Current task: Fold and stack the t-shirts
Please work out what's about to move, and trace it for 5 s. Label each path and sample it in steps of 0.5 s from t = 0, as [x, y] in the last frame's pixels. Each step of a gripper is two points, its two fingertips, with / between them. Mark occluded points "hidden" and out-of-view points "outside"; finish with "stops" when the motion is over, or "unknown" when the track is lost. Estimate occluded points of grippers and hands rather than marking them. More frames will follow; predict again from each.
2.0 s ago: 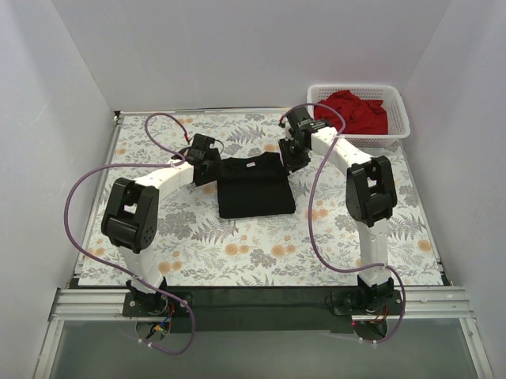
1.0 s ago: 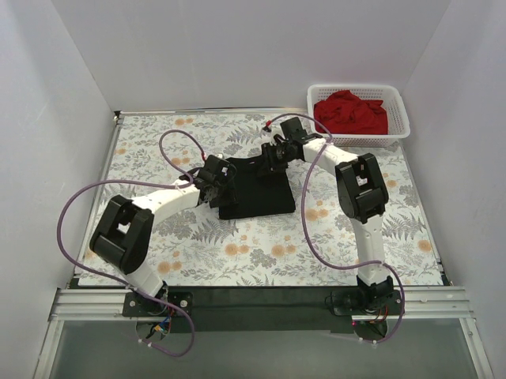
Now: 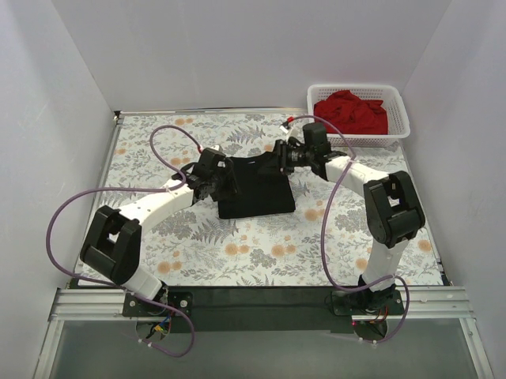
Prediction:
white plastic basket: [358, 115] [358, 115] [358, 115] [358, 115] [359, 115] [360, 115] [361, 118] [356, 130] [364, 127] stops
crumpled red t-shirt: [351, 114] [351, 114] [351, 114] [351, 114] [352, 114] [352, 114] [353, 116] [350, 133] [357, 129] stops
robot's left gripper: [230, 195]/[242, 192] [228, 206]/[234, 202] [224, 203]/[234, 196] [224, 213]/[230, 209] [223, 172]/[231, 167] [220, 172]/[230, 165] [199, 178]/[221, 166] [197, 205]/[221, 195] [201, 206]/[225, 195] [209, 200]/[227, 193] [217, 194]/[221, 193]
robot's right gripper: [258, 172]/[261, 172] [266, 201]/[269, 203] [272, 202]/[275, 204] [283, 208]/[285, 210] [275, 150]/[278, 152] [276, 164]/[279, 166] [293, 167]/[300, 169] [295, 174]/[305, 174] [297, 150]/[306, 150] [292, 155]/[301, 154] [317, 162]/[333, 159]

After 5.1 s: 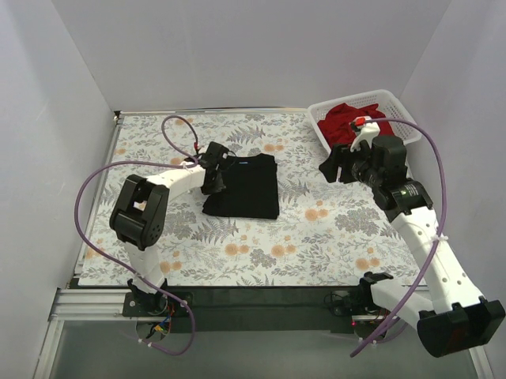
folded black t-shirt: [244, 187] [219, 185] [195, 183] [171, 181] [160, 181] [149, 181] [139, 180] [126, 178] stops
robot's left gripper: [211, 193]/[214, 192] [130, 193]/[150, 190] [170, 192]/[190, 177] [165, 202]/[181, 188] [146, 189]/[166, 176] [175, 181]/[188, 179] [168, 182]/[175, 182] [152, 179]/[160, 179] [144, 172]/[162, 172] [163, 156]/[193, 145] [127, 188]/[154, 175]
robot's right gripper: [320, 166]/[337, 163] [320, 179]/[336, 176] [319, 180]/[335, 177] [317, 189]/[332, 186] [314, 193]/[329, 189] [314, 193]/[328, 190] [313, 195]/[327, 192] [311, 196]/[325, 193] [313, 195]/[328, 192] [331, 185]/[361, 181] [364, 187]/[400, 187]

